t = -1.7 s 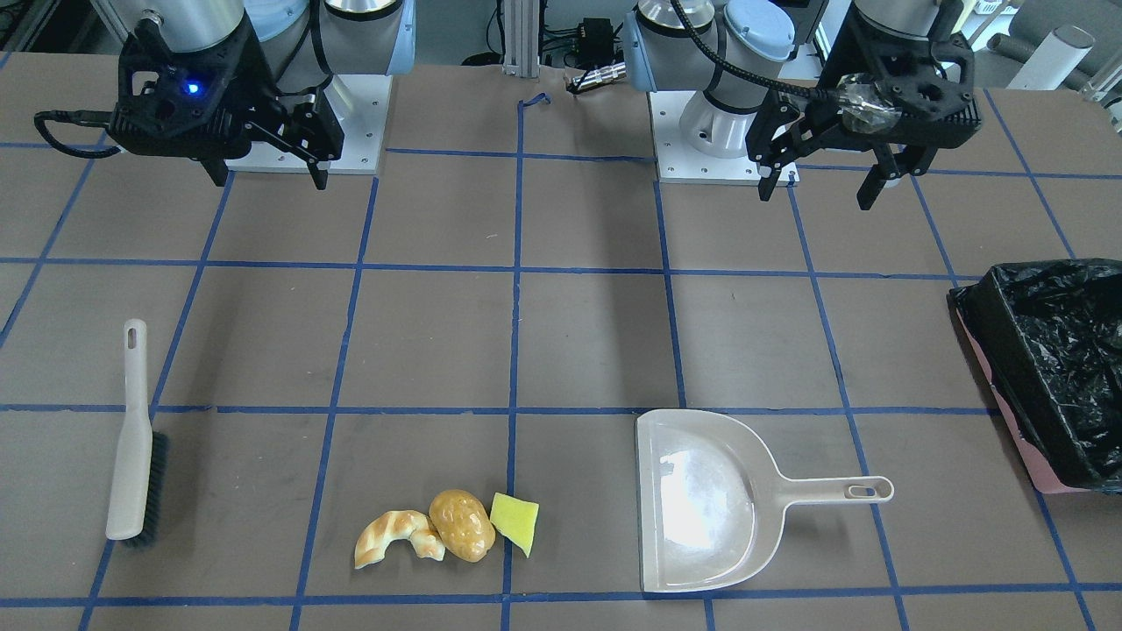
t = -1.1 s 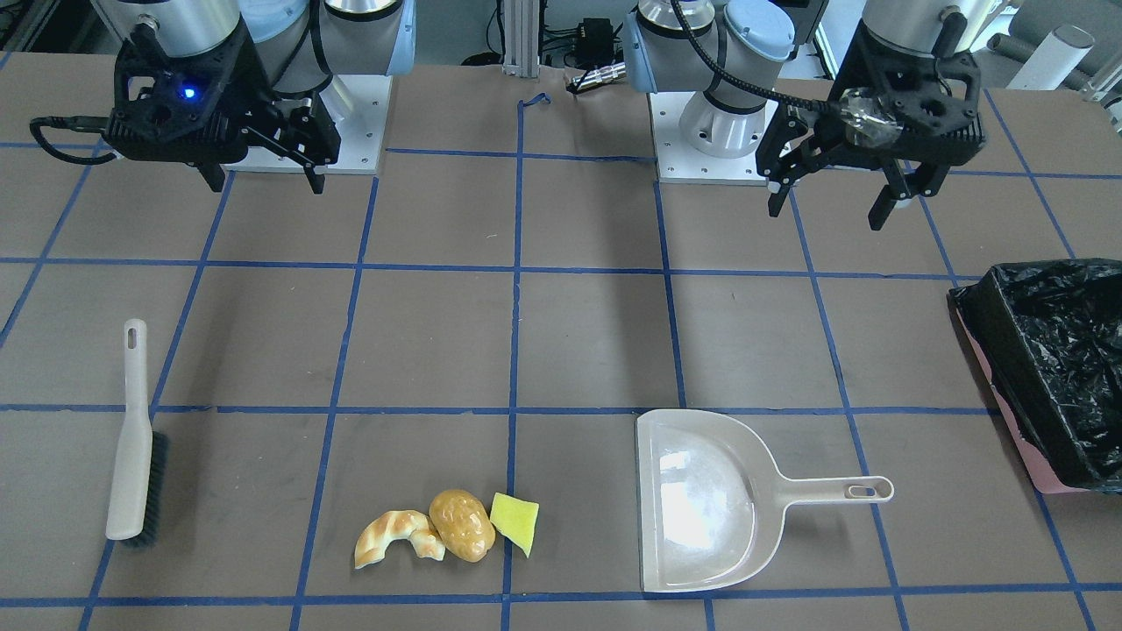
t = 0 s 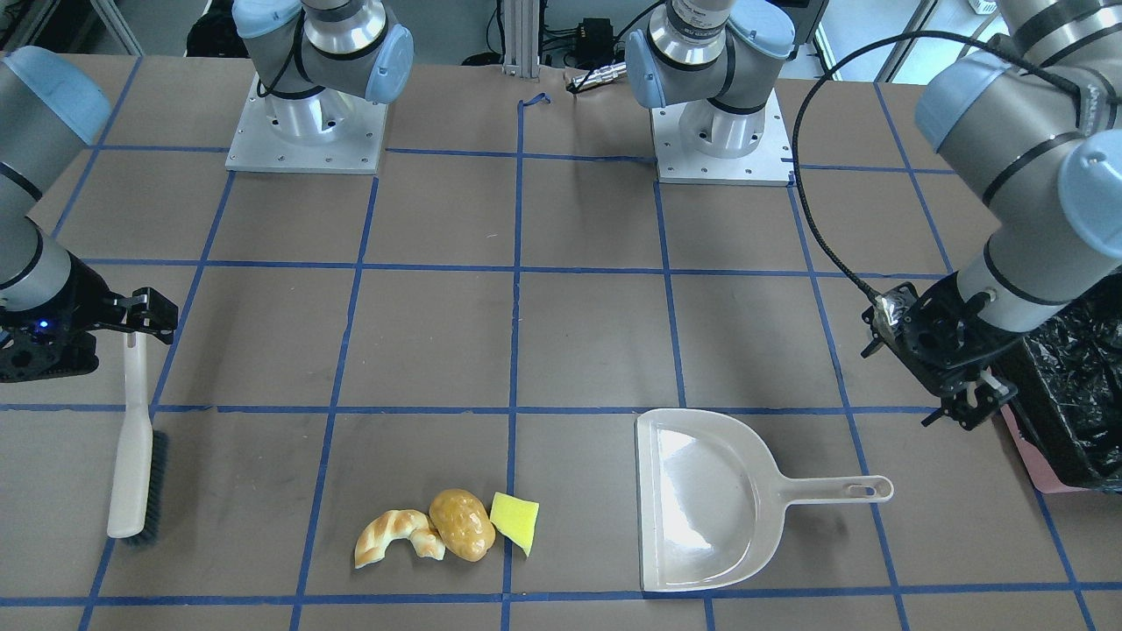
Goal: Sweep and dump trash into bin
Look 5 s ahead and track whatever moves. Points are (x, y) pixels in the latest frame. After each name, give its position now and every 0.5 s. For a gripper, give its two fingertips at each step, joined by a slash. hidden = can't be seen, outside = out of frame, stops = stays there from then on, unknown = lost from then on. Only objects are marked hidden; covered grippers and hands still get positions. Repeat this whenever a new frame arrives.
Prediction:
white hand brush: (133, 445) (133, 445) (133, 445) (137, 446) (144, 449) (168, 453) (238, 463) (307, 473) (368, 480) (399, 476) (428, 472)
croissant: (398, 535) (398, 535) (398, 535) (398, 535) (398, 535) (398, 535) (399, 535) (399, 535) (407, 534) (441, 531) (466, 527)
brown potato: (461, 524) (461, 524) (461, 524) (461, 524) (461, 524) (461, 524) (461, 524) (461, 524) (468, 521) (497, 509) (516, 499)
yellow sponge piece: (515, 521) (515, 521) (515, 521) (515, 521) (515, 521) (515, 521) (515, 521) (515, 521) (522, 518) (549, 507) (569, 495)
robot's left gripper: (924, 417)/(868, 356) (912, 494)/(888, 421) (880, 529)/(864, 456) (866, 523)/(850, 453) (853, 518)/(838, 453) (840, 512)/(828, 461) (835, 501)/(829, 477) (835, 502)/(829, 477) (830, 502)/(824, 477) (825, 502)/(818, 477) (816, 501)/(809, 476)
robot's right gripper: (172, 337)/(97, 346) (161, 345)/(97, 357) (164, 347)/(103, 361) (154, 350)/(119, 358) (147, 350)/(126, 353) (200, 355)/(179, 355) (296, 368)/(275, 366) (362, 372)/(342, 369) (400, 380)/(381, 377) (430, 377)/(411, 374) (464, 372)/(446, 370)

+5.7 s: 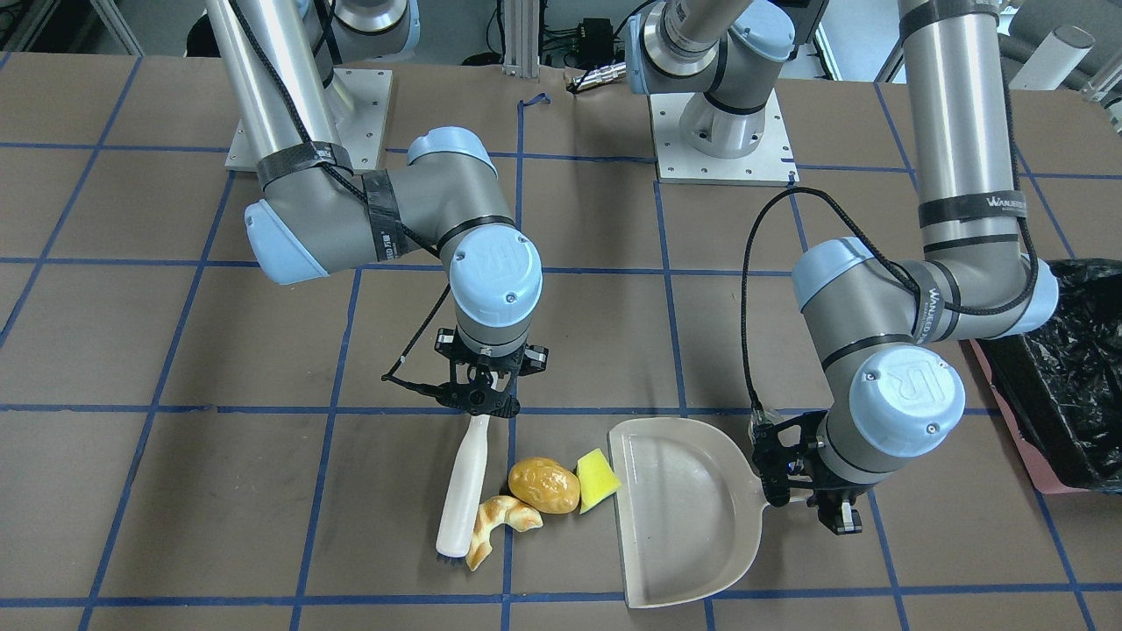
white hand brush: (468, 466) (503, 466) (534, 463) (561, 457) (589, 451) (624, 444) (654, 436) (630, 436) (607, 435) (546, 433) (426, 429)
white dustpan: (698, 508) (698, 508) (698, 508) (698, 508) (698, 508) (698, 508) (698, 509) (696, 510) (695, 511) (713, 504) (761, 484)
croissant: (501, 522) (535, 524) (563, 524) (586, 524) (609, 524) (634, 537) (656, 556) (656, 557) (656, 558) (676, 551) (728, 531)
brown potato: (543, 485) (561, 477) (584, 474) (611, 476) (638, 478) (668, 489) (694, 505) (694, 507) (693, 509) (713, 502) (766, 482)
yellow sponge piece: (596, 478) (607, 460) (623, 452) (641, 450) (660, 449) (679, 454) (696, 461) (693, 463) (691, 465) (708, 459) (756, 439)
robot's left gripper: (813, 501)/(807, 476) (813, 501)/(806, 476) (813, 501)/(806, 476) (812, 501)/(806, 476) (812, 501)/(805, 476) (812, 501)/(805, 477) (812, 501)/(805, 477) (812, 501)/(805, 477) (813, 502)/(806, 478) (814, 502)/(806, 478) (846, 497)/(837, 473)
robot's right gripper: (500, 369)/(482, 366) (535, 372)/(517, 369) (566, 366)/(548, 362) (594, 360)/(576, 356) (622, 361)/(604, 357) (650, 351)/(632, 347) (690, 337)/(672, 335) (701, 333)/(681, 330) (670, 334)/(650, 331) (597, 335)/(577, 330) (470, 334)/(450, 330)

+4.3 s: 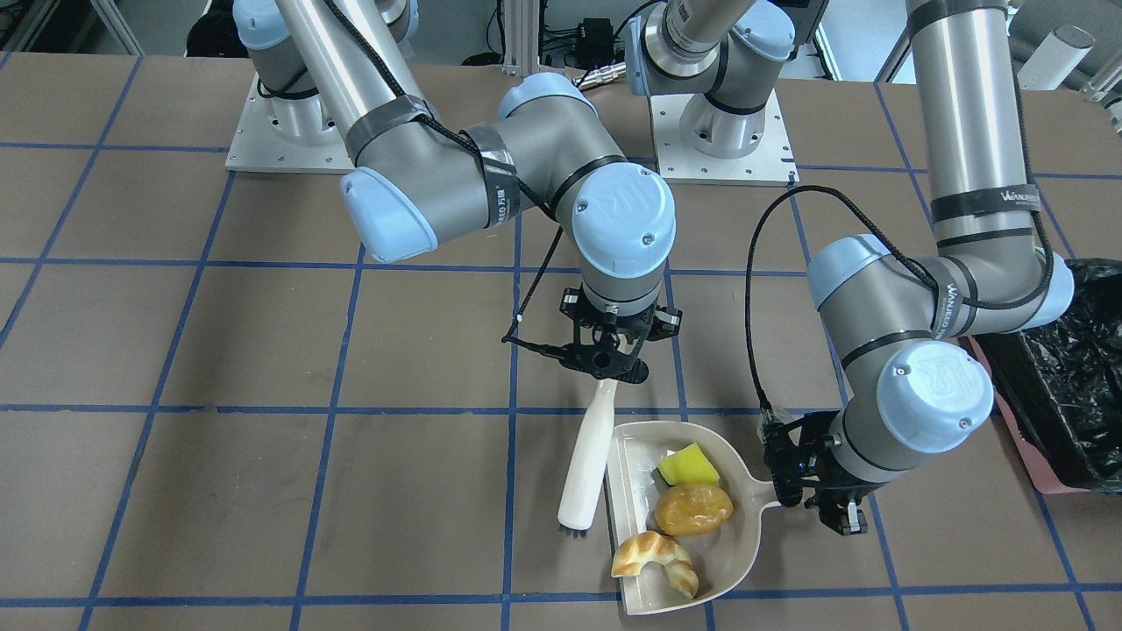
white hand brush: (593, 435) (473, 430) (353, 426) (267, 431) (217, 445) (166, 459) (137, 465) (135, 460) (133, 454) (126, 458) (122, 461)
white dustpan: (694, 512) (743, 491) (791, 471) (865, 436) (966, 386) (1066, 336) (1120, 316) (1120, 321) (1120, 326) stops
croissant: (656, 559) (708, 539) (759, 518) (836, 481) (937, 426) (1038, 371) (1106, 338) hidden hidden hidden (1115, 331)
brown potato: (692, 510) (746, 490) (799, 469) (826, 459) hidden hidden hidden hidden hidden hidden hidden
yellow sponge piece: (689, 466) (737, 447) (786, 427) (810, 417) hidden hidden hidden hidden hidden hidden hidden
robot's left gripper: (811, 502)/(804, 478) (829, 502)/(821, 477) (889, 479)/(880, 454) (1001, 444)/(992, 418) outside outside outside outside outside outside outside
robot's right gripper: (632, 334)/(612, 330) (522, 335)/(502, 331) (393, 327)/(372, 324) (280, 320)/(259, 318) (198, 327)/(177, 327) (172, 363)/(151, 363) (164, 369)/(142, 369) (157, 360)/(136, 360) (162, 358)/(141, 358) (155, 363)/(134, 363) (155, 366)/(134, 366)

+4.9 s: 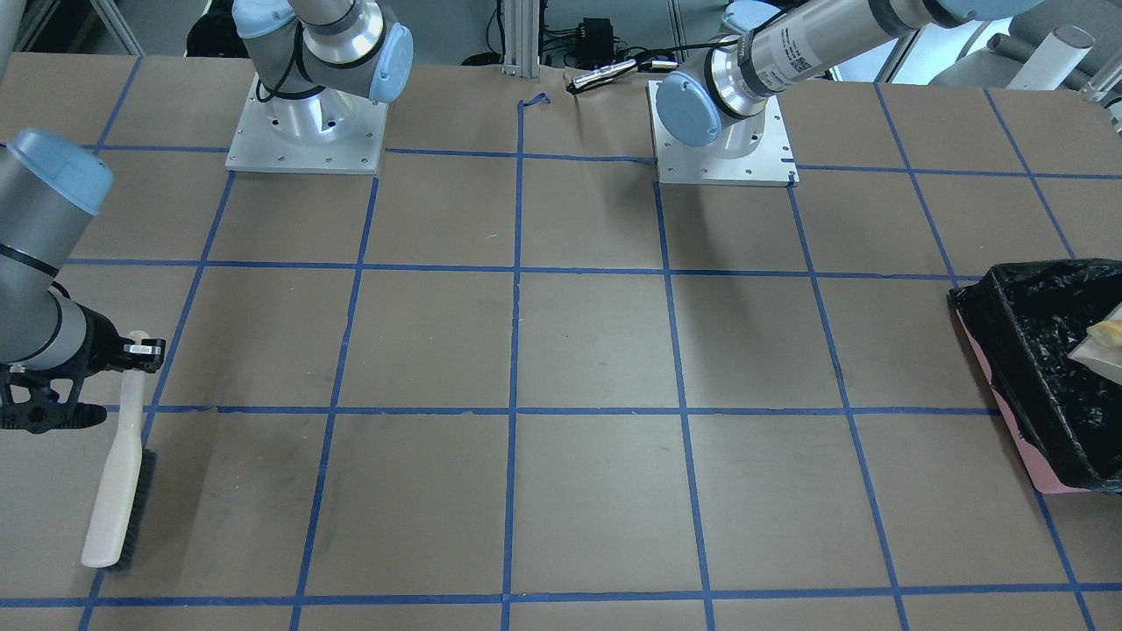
yellow sponge piece: hidden hidden (1099, 330) (1105, 330) (1112, 331) (1118, 330) (1120, 325) (1120, 316) (1120, 307) (1120, 298) (1108, 321)
robot's right gripper: (154, 366)/(133, 366) (157, 366)/(136, 366) (159, 364)/(138, 364) (159, 364)/(138, 364) (165, 364)/(130, 364) (171, 363)/(107, 363) (130, 326)/(44, 325) (128, 246)/(30, 242) (300, 232)/(207, 224) (329, 219)/(236, 210) (314, 215)/(212, 208)

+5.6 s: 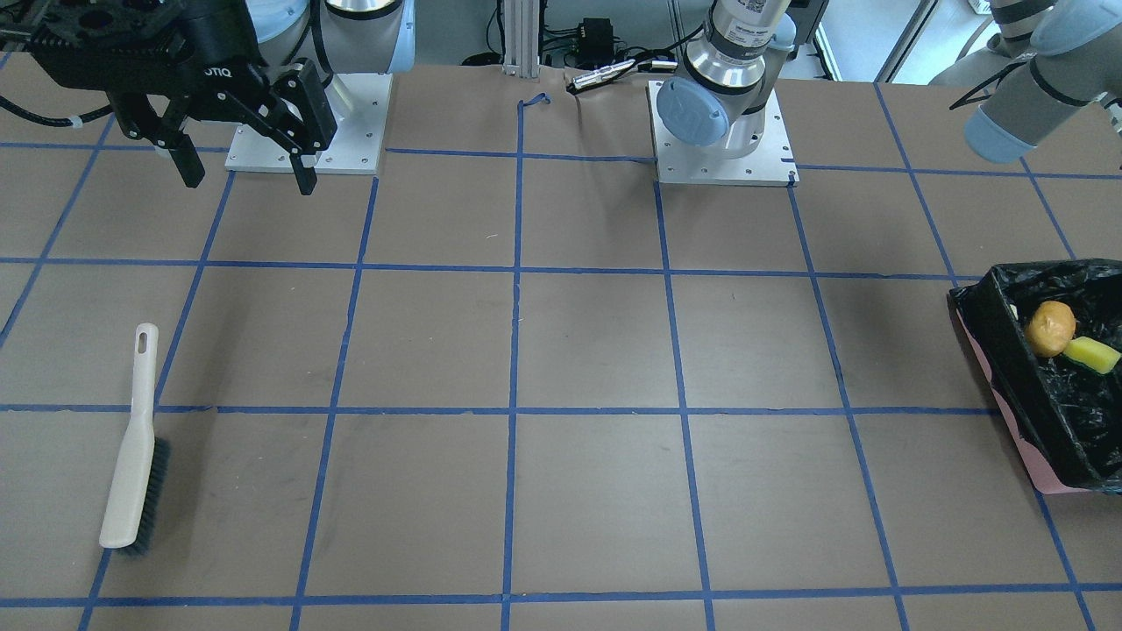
white dustpan: hidden hidden (1091, 307) (997, 344) (903, 381) (842, 450) (791, 514) (751, 514) (737, 519) (723, 523) (721, 524)
robot's left gripper: outside outside outside outside (1072, 402)/(1066, 378) (1002, 494)/(997, 467) (925, 561)/(925, 533) (880, 555)/(880, 528) (857, 539)/(853, 512) (847, 533)/(843, 506) (835, 543)/(829, 493)
robot's right gripper: (308, 191)/(204, 184) (313, 162)/(211, 156) (311, 119)/(209, 113) (314, 123)/(214, 119) (315, 196)/(218, 193) (304, 197)/(204, 193) (300, 163)/(192, 163) (297, 166)/(187, 166) (304, 270)/(197, 278) (323, 284)/(220, 297) (301, 273)/(198, 283)

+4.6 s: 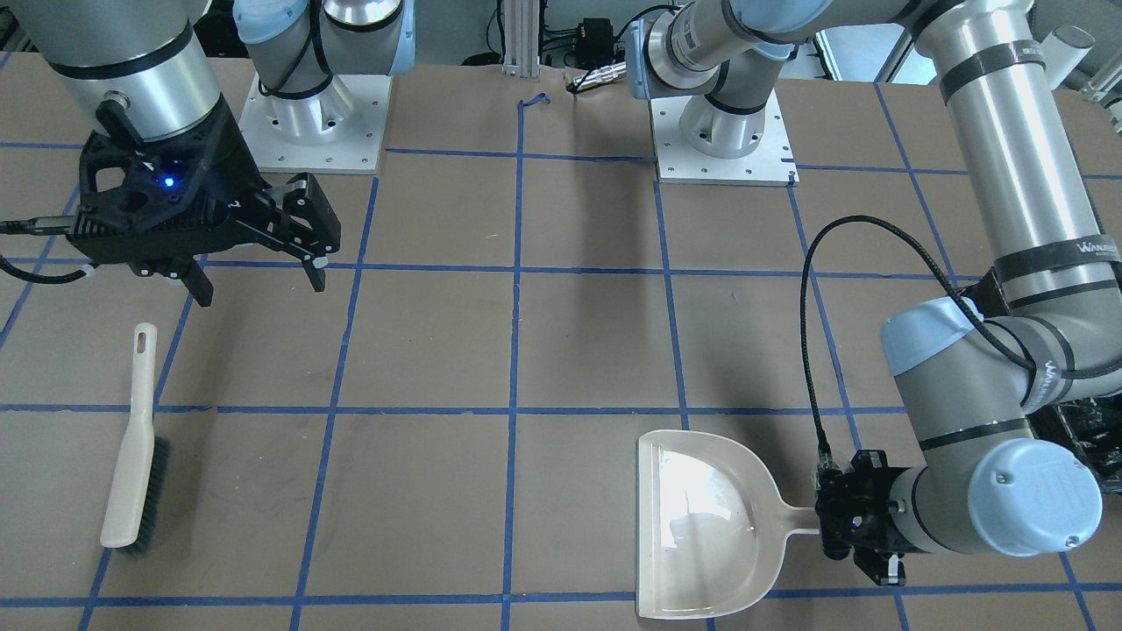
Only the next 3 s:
robot's left gripper: (844, 534)/(840, 505) (835, 546)/(827, 489) (762, 515)/(743, 455) (765, 407)/(725, 350) (795, 280)/(735, 242) (843, 192)/(779, 164) (840, 177)/(775, 155)
robot's right gripper: (319, 286)/(216, 299) (300, 264)/(196, 274) (297, 236)/(197, 244) (301, 202)/(202, 209) (307, 194)/(208, 202) (304, 190)/(204, 199) (290, 188)/(188, 194)

